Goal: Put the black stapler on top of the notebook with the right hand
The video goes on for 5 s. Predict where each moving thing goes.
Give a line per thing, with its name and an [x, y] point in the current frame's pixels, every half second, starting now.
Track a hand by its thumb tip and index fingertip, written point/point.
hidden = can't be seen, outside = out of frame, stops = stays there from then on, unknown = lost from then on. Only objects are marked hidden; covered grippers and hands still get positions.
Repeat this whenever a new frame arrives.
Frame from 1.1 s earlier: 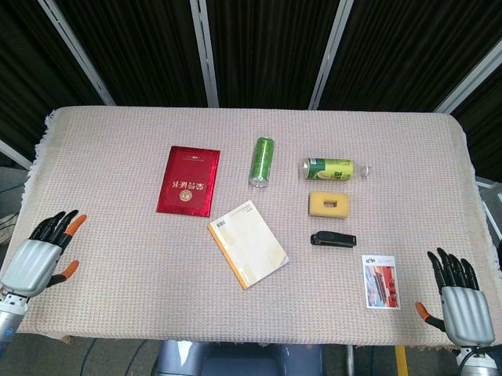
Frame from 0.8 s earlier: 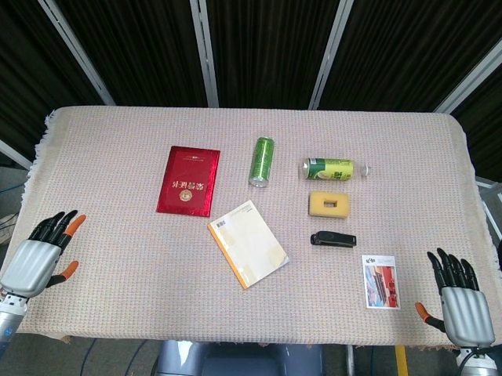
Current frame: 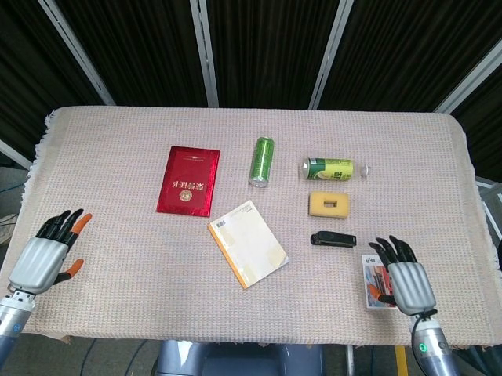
black stapler: [333, 239] [333, 239] [333, 239] [333, 239] [334, 240] [325, 240] [298, 247] [269, 252] [255, 251] stops
right robot hand: [369, 286]/[369, 244] [352, 265]/[351, 229] [342, 254]/[340, 223] [337, 251]/[336, 230] [336, 248]/[339, 236] [328, 248]/[331, 235] [301, 255]/[303, 242] [272, 260]/[273, 246] [256, 258]/[258, 244] [259, 256]/[259, 235] [275, 253]/[271, 215]

